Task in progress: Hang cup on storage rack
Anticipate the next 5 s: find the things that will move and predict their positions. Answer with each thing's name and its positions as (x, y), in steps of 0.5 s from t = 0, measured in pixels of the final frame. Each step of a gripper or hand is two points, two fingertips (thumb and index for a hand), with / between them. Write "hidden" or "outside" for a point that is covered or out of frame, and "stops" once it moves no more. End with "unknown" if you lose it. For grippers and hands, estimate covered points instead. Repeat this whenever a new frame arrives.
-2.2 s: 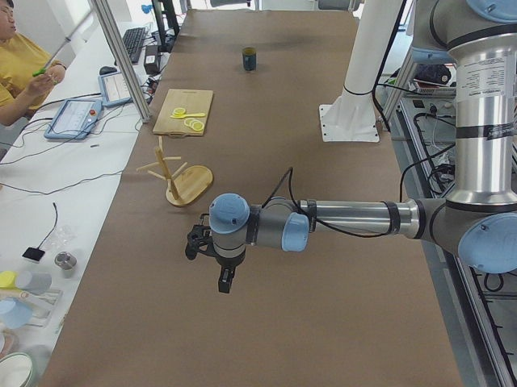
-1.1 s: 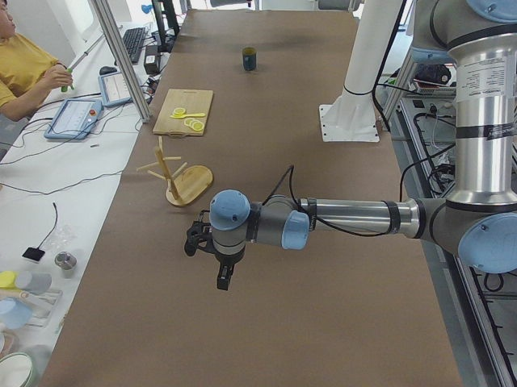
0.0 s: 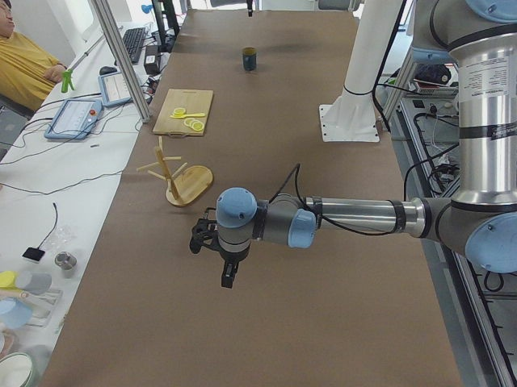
dark teal cup: (250, 59) (250, 59) (250, 59) (250, 59) (249, 62) (247, 70) (246, 78) (253, 90) (262, 104) (267, 113) (265, 115)
robot's left gripper: (229, 281)/(237, 253) (229, 282)/(237, 254) (229, 284)/(237, 256) (229, 284)/(236, 256) (229, 284)/(236, 255) (228, 283)/(236, 254) (223, 276)/(233, 248) (220, 244)/(234, 221) (226, 179)/(242, 163) (236, 136)/(253, 124) (254, 126)/(270, 117)
robot's right gripper: (251, 17)/(252, 13) (250, 35)/(251, 29) (252, 47)/(252, 40) (250, 52)/(250, 45) (251, 56)/(252, 50) (250, 55)/(250, 55) (245, 71)/(244, 71) (253, 92)/(253, 92) (262, 105)/(262, 105) (263, 109)/(262, 108) (258, 102)/(251, 97)

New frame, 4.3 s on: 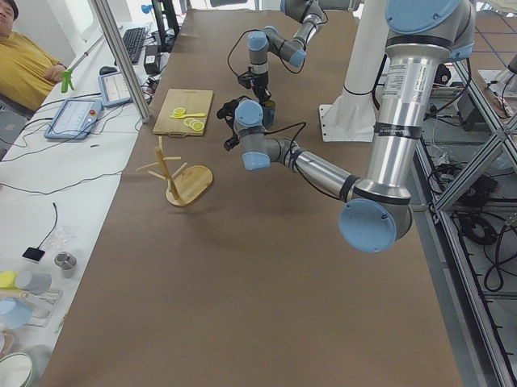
dark teal cup: (267, 113) (265, 114) (263, 115) (263, 115) (262, 115) (262, 115) (240, 114) (217, 113) (193, 114) (175, 119) (169, 123)
hand on the left: outside outside outside outside outside (10, 16)/(10, 6) outside outside outside (55, 75)/(59, 79) outside
hand on the right: (50, 72)/(46, 77) (50, 72)/(46, 77) (50, 72)/(46, 77) (50, 72)/(46, 78) (50, 72)/(46, 78) (50, 72)/(46, 78) (50, 72)/(47, 80) (51, 73)/(49, 82) (45, 71)/(46, 82) (36, 70)/(41, 81) (34, 74)/(40, 85)
robot's left gripper: (232, 146)/(249, 133) (248, 127)/(264, 117) (260, 131)/(276, 123) (261, 133)/(275, 127) (258, 130)/(271, 126) (262, 130)/(269, 128) (265, 127)/(268, 124) (240, 118)/(240, 114) (211, 116)/(209, 111) (189, 110)/(186, 106) (177, 110)/(174, 107)
robot's right gripper: (263, 109)/(262, 108) (262, 108)/(257, 104) (247, 77)/(239, 72) (242, 51)/(233, 48) (242, 46)/(233, 43) (241, 45)/(233, 42) (239, 39)/(232, 35) (239, 24)/(234, 20) (243, 18)/(242, 12) stops

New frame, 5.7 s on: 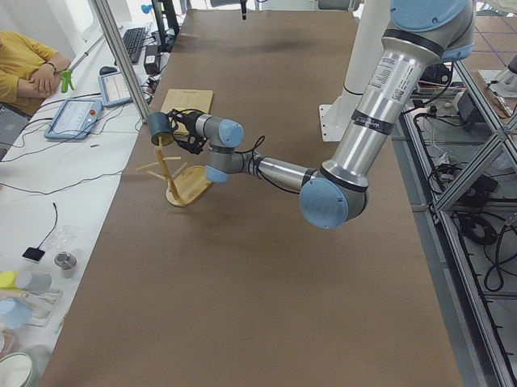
dark teal cup: (160, 128) (160, 134) (160, 140) (162, 142) stops
robot's left gripper: (174, 117)/(170, 115) (175, 124)/(171, 123) (174, 128)/(170, 126) (175, 129)/(170, 128) (182, 131)/(166, 126) (197, 135)/(179, 128) (213, 160)/(201, 143) (209, 203)/(208, 178) (195, 248)/(202, 223) (186, 283)/(200, 258) (206, 267)/(214, 240)
robot's right gripper: (246, 20)/(245, 15) (246, 20)/(245, 15) (246, 20)/(245, 15) (246, 20)/(245, 15) (246, 20)/(245, 15) (246, 20)/(245, 15) (246, 20)/(245, 14) (244, 19)/(243, 13) (243, 16)/(242, 9) (243, 11)/(243, 4) (245, 11)/(245, 4)

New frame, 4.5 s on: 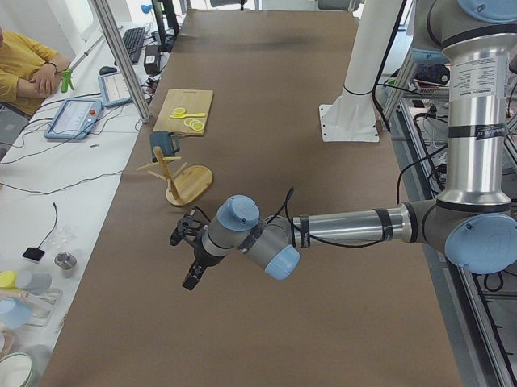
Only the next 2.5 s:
hand on the right: (31, 80)/(37, 91) (31, 79)/(36, 90) (30, 79)/(35, 89) (33, 77)/(37, 87) (41, 75)/(42, 84) (48, 73)/(48, 82)
robot's left gripper: (186, 283)/(200, 258) (204, 268)/(213, 241) (222, 265)/(228, 237) (224, 260)/(230, 233) stops

